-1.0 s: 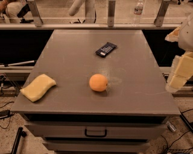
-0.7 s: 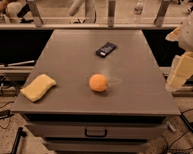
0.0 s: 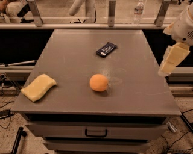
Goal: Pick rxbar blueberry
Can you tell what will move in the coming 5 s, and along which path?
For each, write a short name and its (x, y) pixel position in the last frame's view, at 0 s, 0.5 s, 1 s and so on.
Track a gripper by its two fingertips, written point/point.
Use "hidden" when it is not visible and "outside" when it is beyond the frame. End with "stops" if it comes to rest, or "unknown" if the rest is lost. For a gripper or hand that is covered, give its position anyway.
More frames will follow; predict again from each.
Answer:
robot gripper: (162, 74)/(167, 52) (144, 60)/(149, 41) (126, 49)/(132, 33) (115, 50)/(121, 37) (110, 54)/(116, 42) (106, 57)/(113, 45) (104, 57)/(112, 45) (102, 57)/(111, 46) (101, 57)/(109, 46) (103, 55)/(107, 48) (103, 54)/(106, 48)

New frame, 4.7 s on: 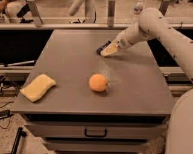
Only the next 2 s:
dark blue RXBAR snack bar: (107, 48) (107, 47) (106, 45) (103, 39) (99, 31)
robot gripper: (103, 55)/(106, 49) (103, 54)/(106, 48) (102, 51)/(106, 45) (100, 46)/(103, 40) (97, 37)/(100, 31)

